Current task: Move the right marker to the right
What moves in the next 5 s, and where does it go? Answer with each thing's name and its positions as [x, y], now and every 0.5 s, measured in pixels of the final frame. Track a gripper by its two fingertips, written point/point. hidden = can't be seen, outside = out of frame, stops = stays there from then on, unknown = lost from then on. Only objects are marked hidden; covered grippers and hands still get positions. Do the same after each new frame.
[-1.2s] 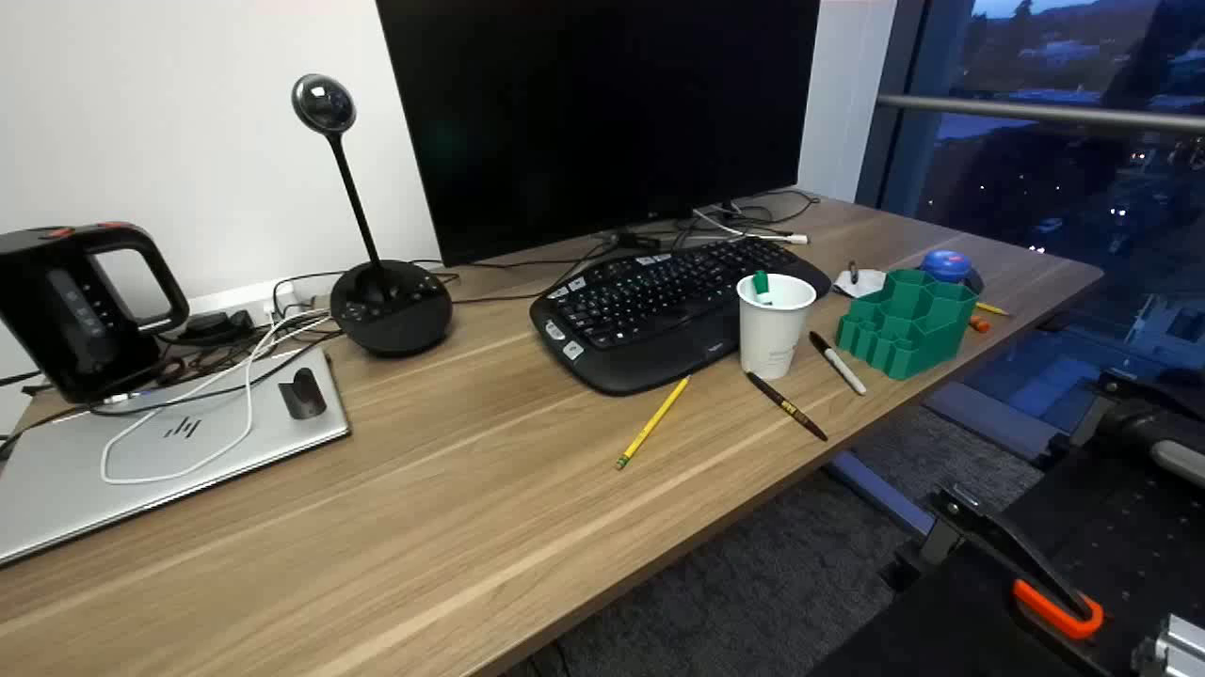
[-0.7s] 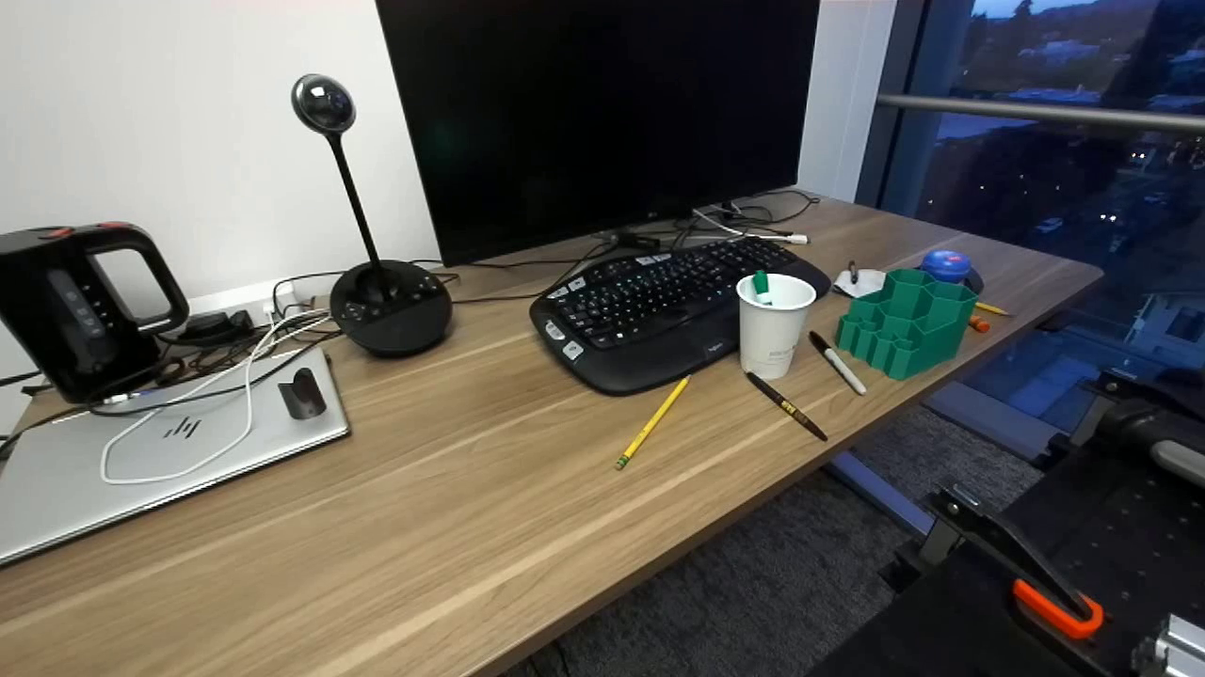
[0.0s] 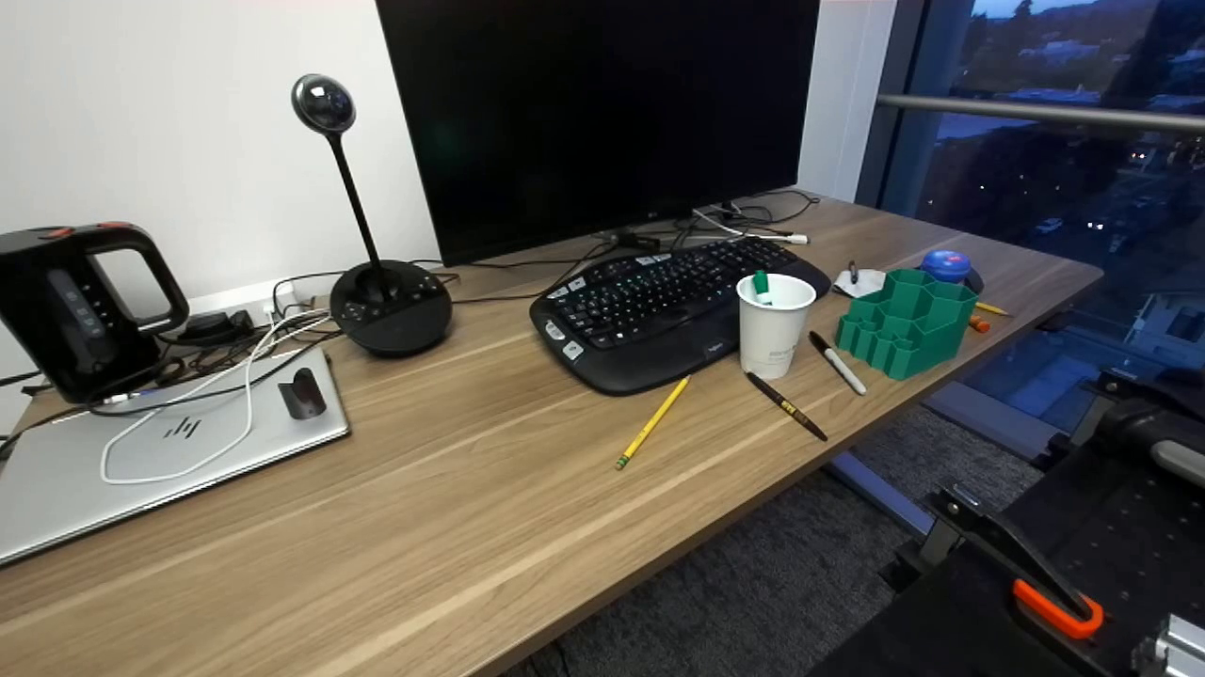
gripper: outside outside [1203, 30]/[1136, 39] [1057, 177]/[978, 193] [978, 260]/[902, 275] [958, 322]/[885, 341] [920, 357]/[851, 379] [893, 369]/[826, 391] [869, 374]/[803, 394] [862, 375]/[817, 387] [859, 379]/[844, 383]

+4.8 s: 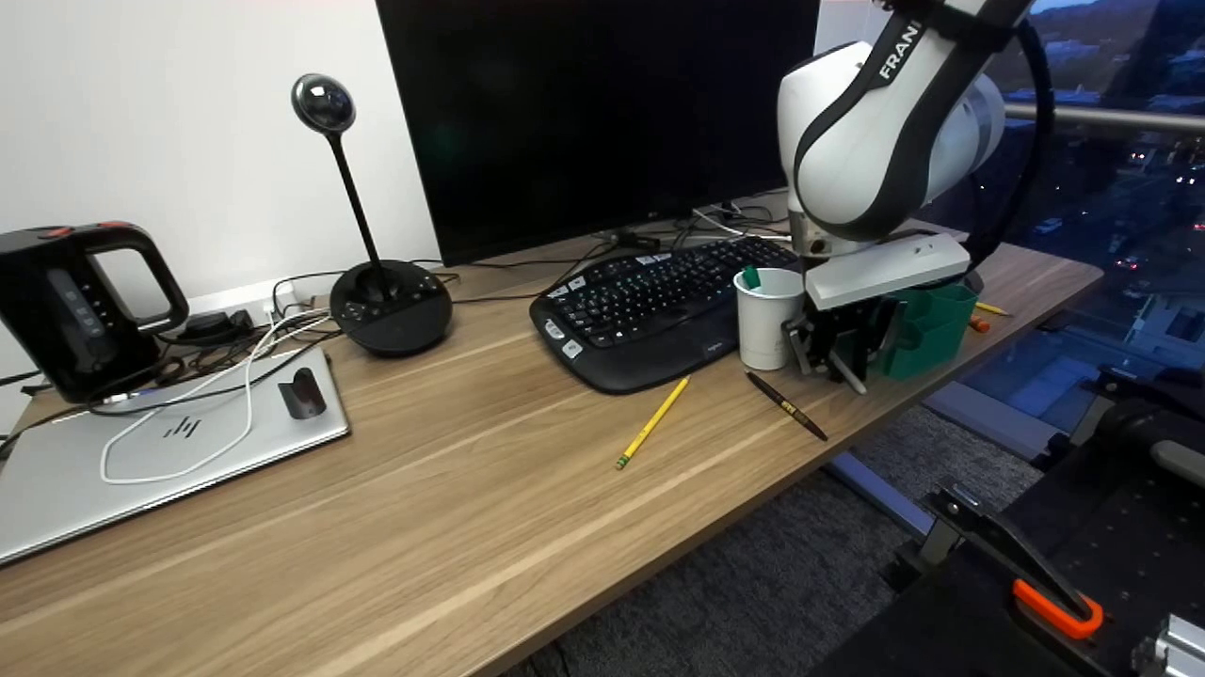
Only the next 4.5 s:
grey marker with black cap: [838, 363] [855, 370] [894, 367] [920, 354] [954, 283] [981, 197] [984, 199] [991, 238] [1005, 266] [1009, 283]
gripper: [858, 378]/[835, 384] [873, 389]/[858, 393] [917, 383]/[901, 389] [962, 366]/[950, 376] [985, 311]/[973, 320] [1007, 193]/[991, 195] [994, 213]/[977, 214] [1001, 266]/[985, 267] [1031, 269]/[1015, 271] [1016, 295]/[1001, 297]

